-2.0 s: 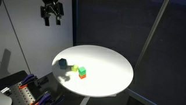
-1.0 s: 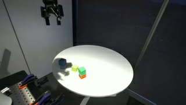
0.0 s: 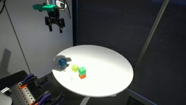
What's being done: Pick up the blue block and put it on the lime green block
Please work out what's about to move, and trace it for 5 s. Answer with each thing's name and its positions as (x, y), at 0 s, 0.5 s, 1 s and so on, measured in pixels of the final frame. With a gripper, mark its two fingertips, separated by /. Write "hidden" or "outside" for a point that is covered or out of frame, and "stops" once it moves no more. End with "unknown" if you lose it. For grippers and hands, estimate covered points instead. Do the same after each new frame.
gripper: (61, 33)/(51, 32) (62, 39)/(53, 37) (62, 43)/(54, 41) (62, 44)/(54, 42) (62, 44)/(54, 42) (64, 47)/(56, 45) (64, 51)/(56, 49) (64, 55)/(56, 52) (64, 57)/(57, 55) (65, 59)/(59, 56) (66, 61)/(59, 58)

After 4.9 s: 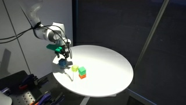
blue block: (62, 62) (62, 62) (62, 62) (63, 62) (62, 61) (62, 60) (65, 60) (68, 60) (70, 61) (71, 62) (72, 63)
gripper: (66, 60)/(59, 58) (66, 62)/(59, 59) (66, 63)/(60, 60) (65, 63)/(61, 61) (64, 62)/(60, 61) (64, 60)/(60, 59) (67, 59)/(63, 58) (70, 59)/(66, 58) (72, 62)/(68, 60) (72, 63)/(69, 61) (74, 64)/(70, 62)

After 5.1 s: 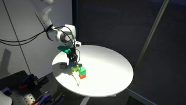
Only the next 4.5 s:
gripper: (74, 64)/(71, 62) (75, 64)/(71, 62) (76, 64)/(72, 62) (77, 64)/(73, 63) (78, 64)/(73, 62) (78, 64)/(71, 61) (76, 60)/(69, 58) (73, 57)/(67, 54) (69, 53)/(63, 50) (67, 50)/(61, 47)

